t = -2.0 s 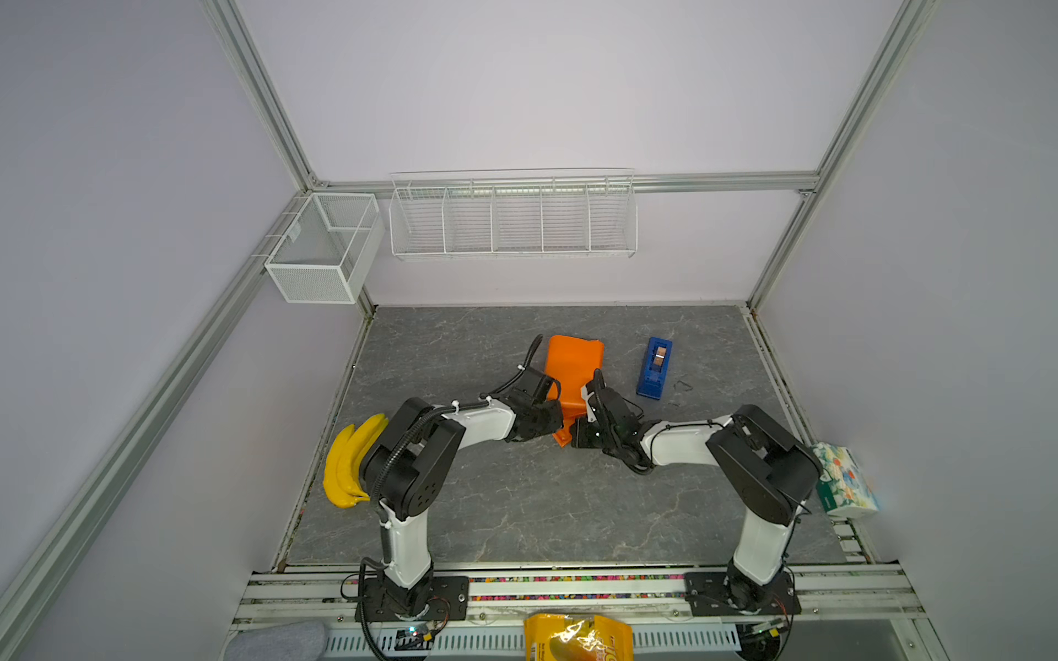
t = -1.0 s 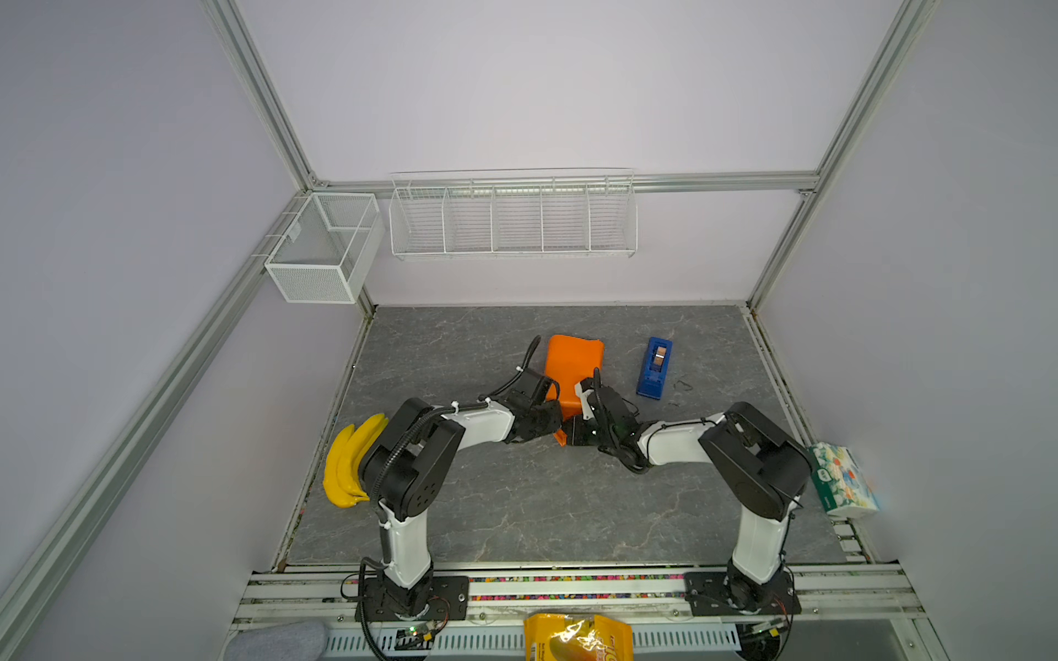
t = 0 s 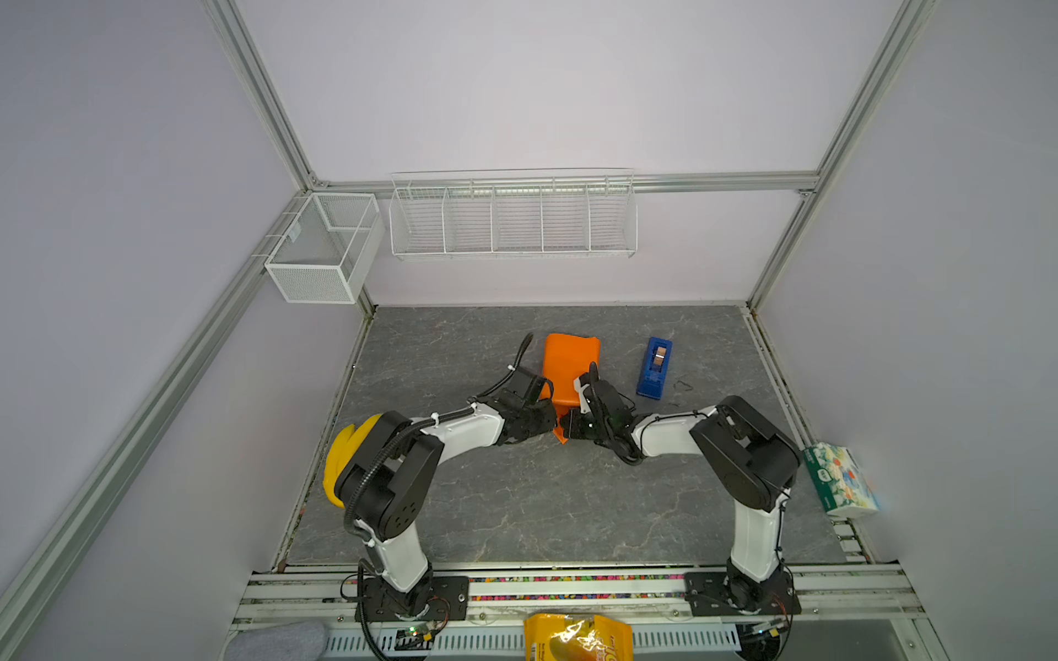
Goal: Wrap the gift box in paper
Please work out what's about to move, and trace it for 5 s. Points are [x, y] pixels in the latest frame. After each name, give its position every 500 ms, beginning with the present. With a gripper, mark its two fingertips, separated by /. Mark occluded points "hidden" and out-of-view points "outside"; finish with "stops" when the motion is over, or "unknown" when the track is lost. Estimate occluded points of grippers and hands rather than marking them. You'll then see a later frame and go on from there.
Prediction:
gift box wrapped in orange paper: [569, 377] [569, 377] [569, 377] [569, 377] [570, 377] [570, 377] [570, 377] [578, 395] [588, 414] stops
robot's left gripper: [549, 421]/[554, 420] [554, 438]/[561, 434] [558, 436]/[561, 434] [559, 434]/[560, 434] [561, 434]/[562, 434] [562, 432]/[562, 432] [562, 433]/[563, 433] [566, 404]/[569, 403] [595, 424]/[596, 424] [593, 433]/[594, 433] [593, 432]/[594, 432]
robot's right gripper: [560, 421]/[562, 421] [560, 421]/[562, 421] [560, 421]/[562, 421] [562, 422]/[563, 422] [576, 430]/[584, 433] [564, 429]/[572, 438] [567, 435]/[568, 436] [578, 452]/[579, 453] [590, 465]/[591, 466] [592, 457]/[593, 458] [594, 453]/[595, 454]

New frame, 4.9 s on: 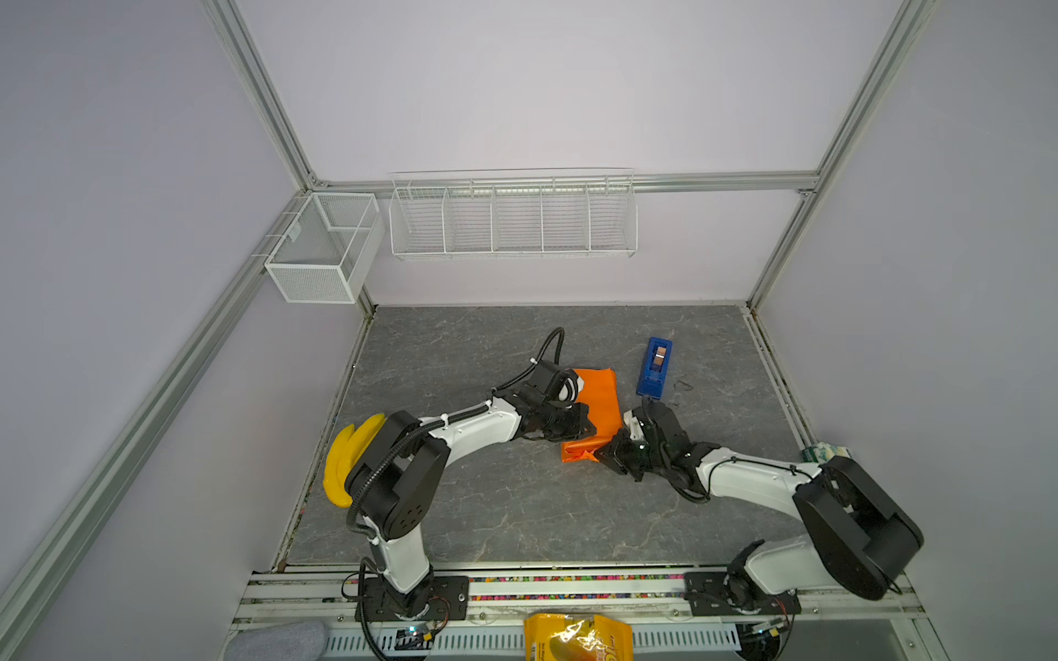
robot's left gripper: [594, 433]/[595, 433] [570, 407]/[580, 410] [538, 371]/[576, 389] [567, 400]/[588, 436] [577, 411]/[591, 455] [583, 416]/[593, 459] [581, 412]/[590, 450] [581, 415]/[589, 449] [583, 417]/[590, 443] stops
robot's right gripper: [594, 453]/[595, 454] [595, 447]/[596, 448] [598, 449]/[599, 450] [601, 449]/[601, 450] [603, 451]/[603, 452] [600, 447]/[601, 448] [600, 448]/[601, 449] [611, 445]/[618, 451] [608, 455]/[611, 458] [598, 440]/[599, 441] [600, 438]/[601, 439]

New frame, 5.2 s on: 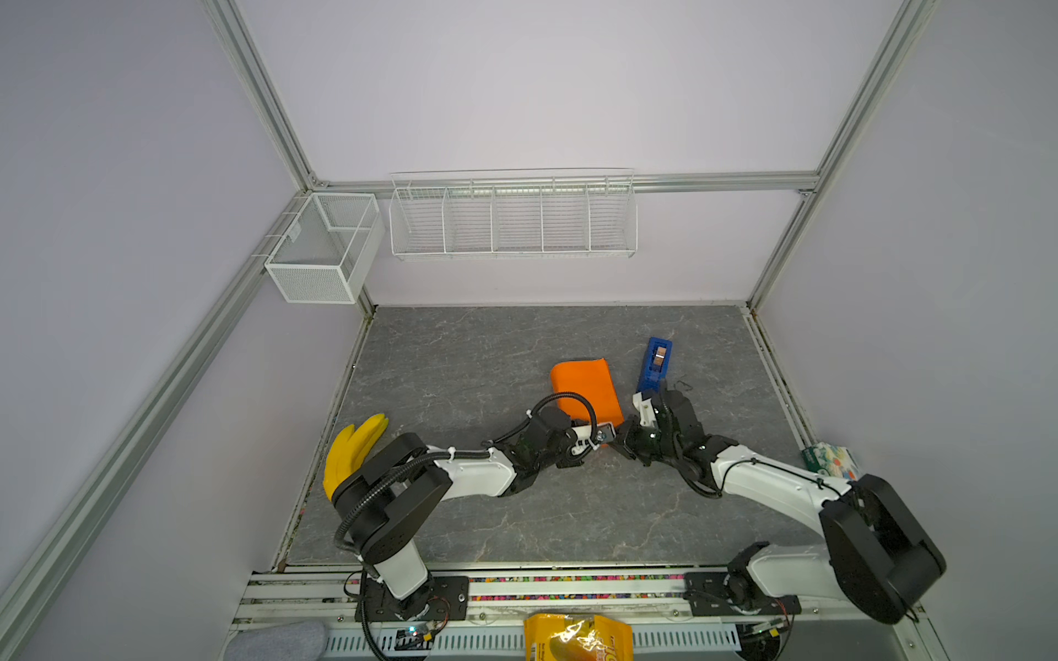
robot's right gripper: [601, 436]/[602, 437] [598, 425]/[599, 426] [611, 425]/[612, 426] [656, 383]/[659, 386] [656, 365]/[662, 374] [650, 362]/[652, 369] [654, 365]/[654, 366] [653, 372]/[653, 373] [650, 390]/[651, 391] [642, 411]/[643, 412] [650, 429]/[651, 430]

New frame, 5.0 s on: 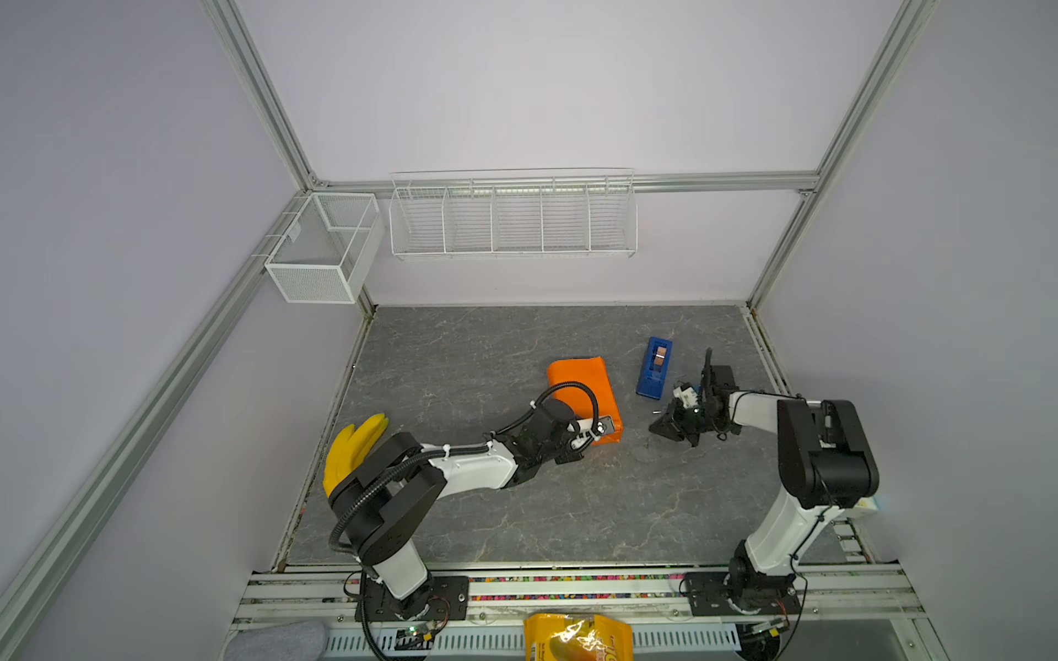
robot's right gripper: [650, 429]/[651, 430] [637, 405]/[638, 405] [593, 429]/[593, 429] [590, 434]/[590, 434] [595, 446]/[596, 447] [592, 441]/[593, 441] [592, 442]/[599, 446] [610, 453]/[623, 459] [603, 445]/[607, 447] [597, 438]/[598, 439] [593, 438]/[594, 438]

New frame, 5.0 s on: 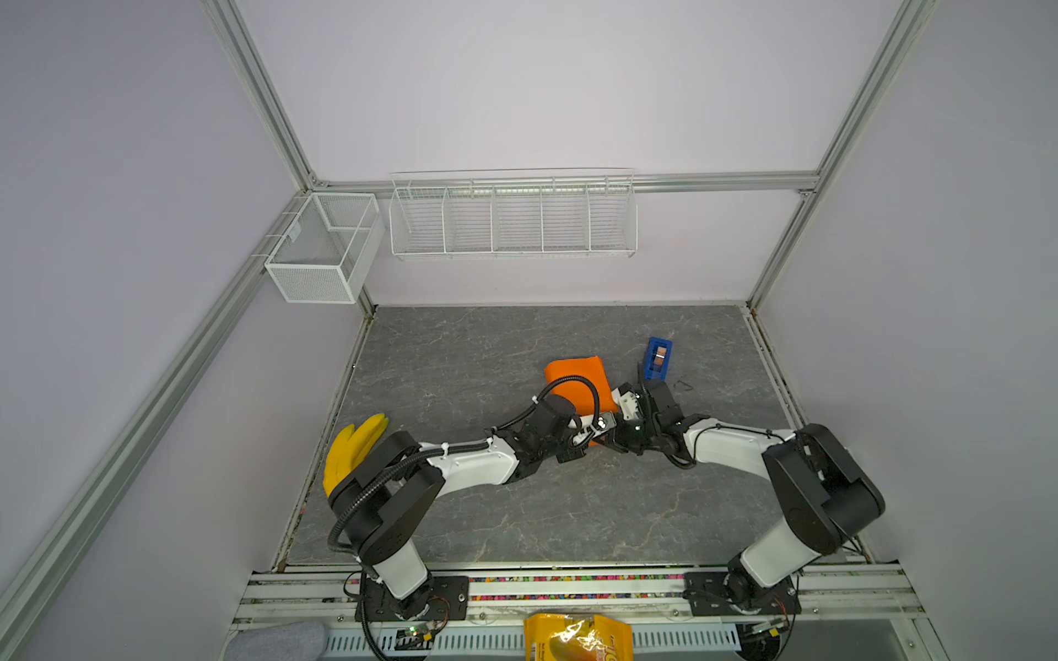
robot's left gripper: [587, 423]/[590, 432] [574, 420]/[579, 431] [580, 415]/[586, 428] [586, 411]/[594, 433] [584, 409]/[588, 416] [579, 392]/[585, 400] [595, 412]/[595, 412] [592, 416]/[593, 417] [579, 402]/[580, 402] [575, 409]/[580, 417] [580, 416]/[589, 432]

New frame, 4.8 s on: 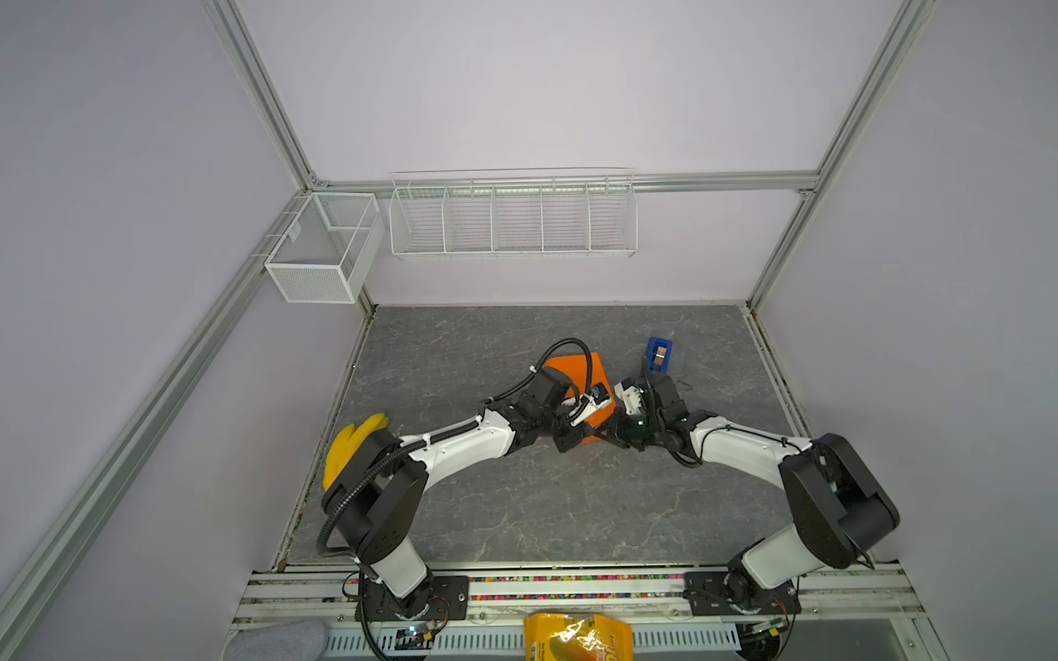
gift box wrapped in orange paper: [582, 398] [582, 398] [582, 398] [582, 398] [582, 398] [582, 398] [582, 398] [582, 398] [569, 404] [564, 412] [572, 418]
robot's left gripper: [585, 417]/[593, 431] [579, 412]/[588, 428] [580, 409]/[587, 423] [580, 410]/[587, 423] [580, 410]/[587, 423] [580, 410]/[588, 423] [575, 404]/[586, 421] [528, 384]/[551, 394] [531, 378]/[551, 385] [540, 382]/[559, 387] [580, 403]/[594, 412]
robot's right gripper: [593, 432]/[594, 433] [593, 432]/[594, 433] [597, 427]/[602, 432] [593, 420]/[600, 428] [593, 421]/[595, 424] [594, 422]/[595, 423] [611, 411]/[620, 418] [611, 403]/[627, 408] [587, 430]/[600, 433] [547, 442]/[561, 444] [626, 407]/[645, 415]

